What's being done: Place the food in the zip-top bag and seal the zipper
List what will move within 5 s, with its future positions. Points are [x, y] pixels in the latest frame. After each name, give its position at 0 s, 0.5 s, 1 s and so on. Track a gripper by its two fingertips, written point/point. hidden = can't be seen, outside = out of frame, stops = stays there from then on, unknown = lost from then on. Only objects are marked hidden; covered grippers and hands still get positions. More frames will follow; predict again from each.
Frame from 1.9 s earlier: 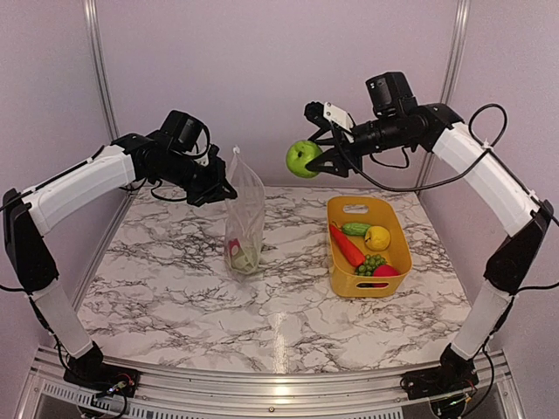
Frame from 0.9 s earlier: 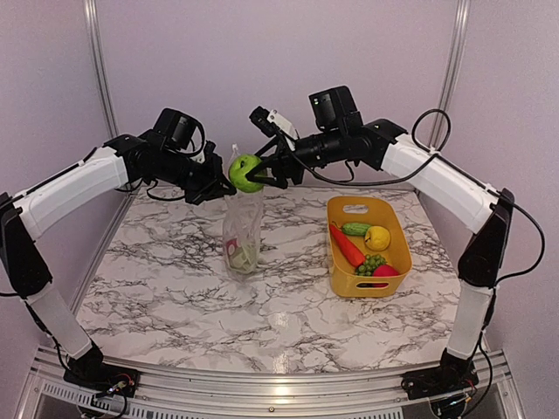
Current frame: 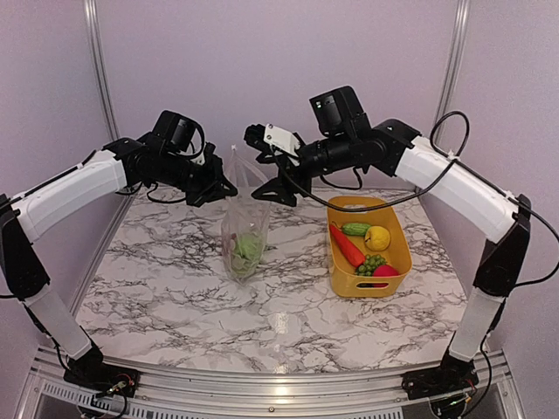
clear zip-top bag: [245, 218] [247, 219] [249, 220] [249, 222] [252, 226] [258, 230] [257, 230] [255, 227] [255, 226] [254, 224] [254, 220]
green apple: [247, 246] [247, 251] [247, 254] [244, 257] [242, 260] [245, 262] [244, 261] [243, 260] stops
red apple: [238, 243] [240, 241] [244, 241] [248, 243] [252, 246] [257, 249] stops
robot's left gripper: [236, 193]/[236, 193] [237, 195]/[237, 195] [238, 196]/[240, 195] [229, 189]/[239, 183] [230, 194]/[238, 188] [248, 212]/[257, 207] [247, 165]/[257, 158] [251, 191]/[263, 185] [252, 189]/[259, 187] [246, 186]/[246, 186] [249, 176]/[249, 176]
robot's right gripper: [254, 196]/[259, 162] [272, 223]/[265, 193] [263, 237]/[257, 223] [250, 214]/[250, 214] [254, 223]/[254, 223] [259, 220]/[259, 220] [257, 218]/[256, 215] [250, 208]/[250, 205] [250, 205]/[249, 201] [247, 201]/[247, 196] [256, 178]/[259, 149]

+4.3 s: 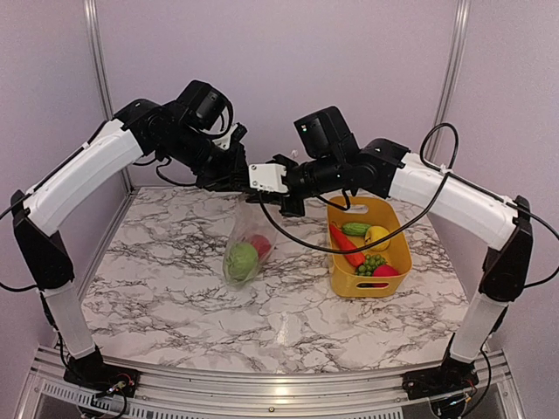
clear zip-top bag: [255, 225] [253, 222] [256, 218] [254, 232] [252, 241] [251, 243] [248, 247] [246, 249] [225, 210] [225, 233] [224, 233]
green apple: [242, 258] [240, 254] [247, 258] [246, 273] [244, 283] [243, 284] [241, 286] [241, 287] [217, 252] [205, 272] [205, 272]
red apple: [257, 247] [257, 245] [257, 245] [263, 261] [266, 271] [266, 271] [266, 271] [266, 271] [239, 233] [225, 253] [223, 252]
robot's left gripper: [250, 190]/[255, 188] [246, 175]/[246, 175] [248, 182]/[249, 182] [234, 184]/[234, 184] [227, 191]/[228, 191] [225, 193]/[226, 193] [219, 193]/[232, 193] [237, 207]/[242, 207] [215, 165]/[215, 165] [222, 206]/[223, 206] [224, 206]/[225, 206]
robot's right gripper: [248, 201]/[248, 197] [247, 206]/[247, 181] [294, 135]/[302, 114] [269, 165]/[273, 139] [258, 197]/[256, 174] [256, 204]/[252, 185] [248, 204]/[248, 204] [246, 205]/[246, 205] [262, 183]/[261, 159] [334, 186]/[339, 176] [354, 230]/[359, 219]

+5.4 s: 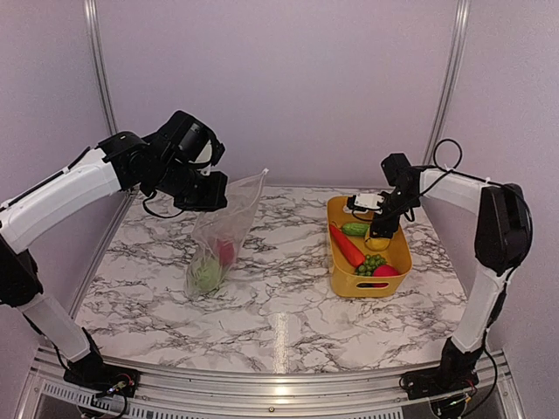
green apple: [205, 272] [205, 272] [206, 272] [208, 273] [211, 273] [213, 272] [215, 271] [219, 272] stops
yellow lemon: [377, 238] [377, 237] [376, 232] [363, 195] [314, 171] [279, 167] [249, 169] [241, 170] [243, 187] [242, 199] [235, 213]
robot's right gripper: [372, 236]/[376, 216] [372, 246]/[376, 223] [373, 243]/[377, 227] [360, 197]/[366, 181] [297, 166]/[301, 148] [264, 156]/[267, 141] [249, 174]/[252, 160] [240, 172]/[243, 158] [240, 193]/[244, 177] [243, 206]/[246, 184] [257, 205]/[255, 173]

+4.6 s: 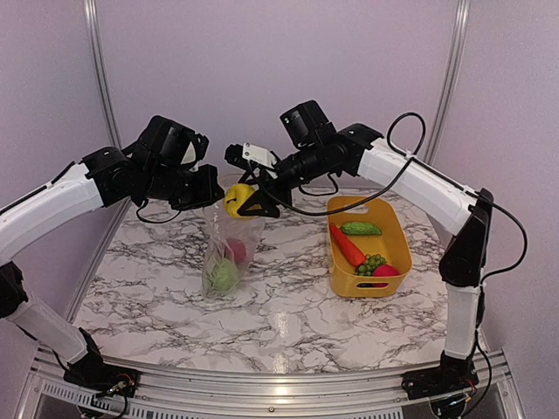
yellow lemon: [242, 202] [232, 217] [236, 250] [235, 253] stops
bunch of green grapes: [372, 264] [372, 264] [372, 264] [372, 264] [372, 264] [372, 264] [372, 264] [371, 265] [370, 265] [370, 264] [369, 253]
robot's right gripper: [241, 213]/[243, 185] [259, 204]/[256, 175] [258, 221]/[253, 196] [255, 204]/[253, 198] [268, 198]/[267, 192] [333, 191]/[333, 186] [365, 237]/[365, 229] [370, 260]/[371, 251] [372, 270]/[372, 259] [370, 266]/[370, 261] [374, 246]/[374, 244]

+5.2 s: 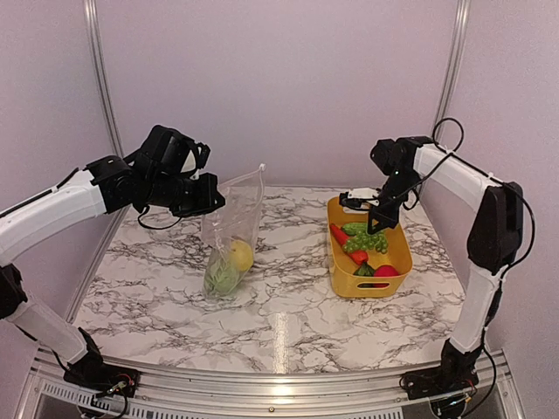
bunch of green grapes: [367, 242] [339, 186] [301, 140] [257, 150] [238, 170] [244, 215] [250, 242] stops
robot's right gripper: [371, 233]/[371, 232] [345, 177]/[345, 177] [311, 128]/[311, 127] [257, 133]/[257, 132] [245, 160]/[245, 160] [247, 180]/[250, 170] [263, 184]/[262, 167] [291, 222]/[290, 209] [344, 216]/[346, 205] [354, 238]/[357, 233] [344, 236]/[350, 231]

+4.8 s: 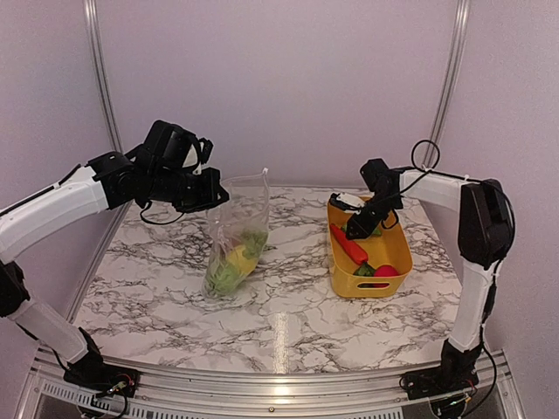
orange carrot with green leaves: [353, 250] [355, 250] [355, 250] [355, 250] [354, 249] [358, 222] [339, 188] [307, 185] [306, 178] [297, 180] [275, 185]
robot's left gripper: [227, 198]/[227, 197] [217, 198]/[217, 198] [214, 198]/[214, 198] [214, 204]/[215, 204] [214, 206]/[214, 206] [216, 204]/[216, 204] [226, 202]/[226, 202] [228, 200]/[228, 200] [230, 202]/[230, 202] [232, 203]/[232, 203] [237, 206]/[237, 206]
robot's right gripper: [348, 238]/[352, 233] [342, 239]/[349, 233] [343, 238]/[351, 232] [350, 246]/[360, 239] [358, 261]/[365, 255] [365, 232]/[371, 224] [347, 175]/[353, 167] [319, 181]/[320, 166] [326, 183]/[321, 168] [313, 178]/[305, 166] [285, 188]/[269, 168]

